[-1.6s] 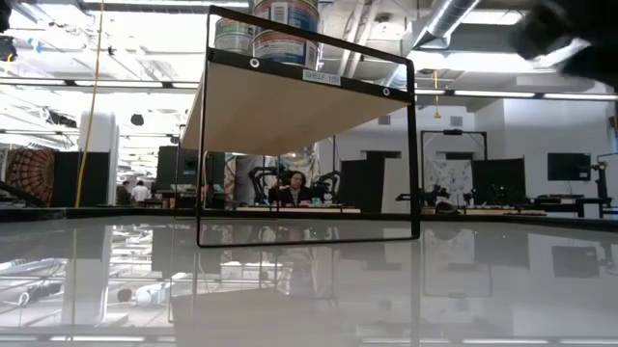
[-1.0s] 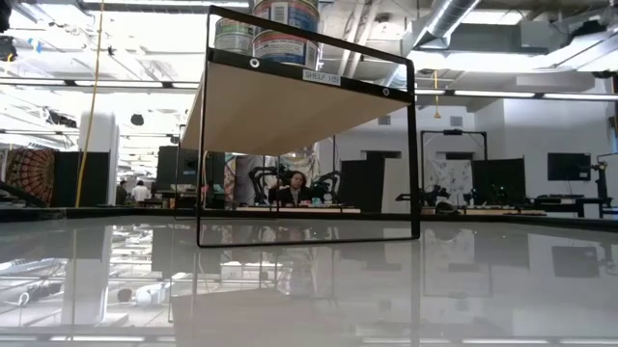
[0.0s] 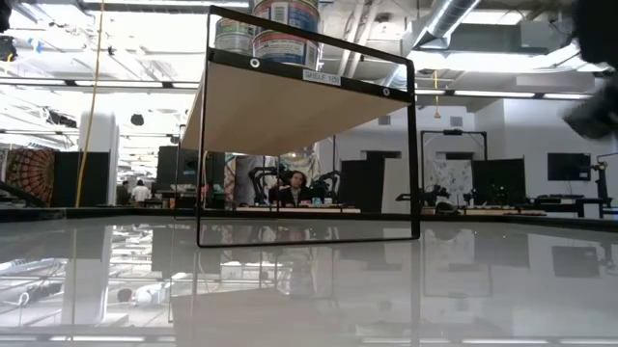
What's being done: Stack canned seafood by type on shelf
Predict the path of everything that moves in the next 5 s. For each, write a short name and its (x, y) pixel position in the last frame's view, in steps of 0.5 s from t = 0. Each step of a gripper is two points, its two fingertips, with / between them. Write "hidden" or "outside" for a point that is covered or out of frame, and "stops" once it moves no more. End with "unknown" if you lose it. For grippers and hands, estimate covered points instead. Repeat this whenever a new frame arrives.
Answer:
robot's right gripper: outside outside outside outside outside (514, 13)/(500, 16) outside outside outside outside outside

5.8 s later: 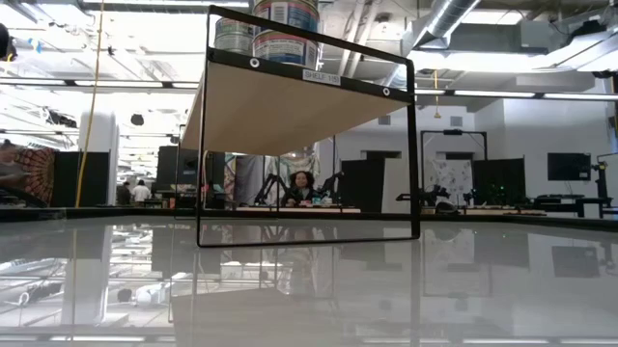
robot's left gripper: outside outside outside outside outside outside outside outside (137, 78)/(107, 64) stops
robot's right gripper: outside outside outside outside outside (493, 6)/(475, 37) (504, 34)/(489, 64) (494, 45)/(486, 65) (471, 71)/(477, 86) (470, 96)/(476, 104) (473, 124)/(478, 122)

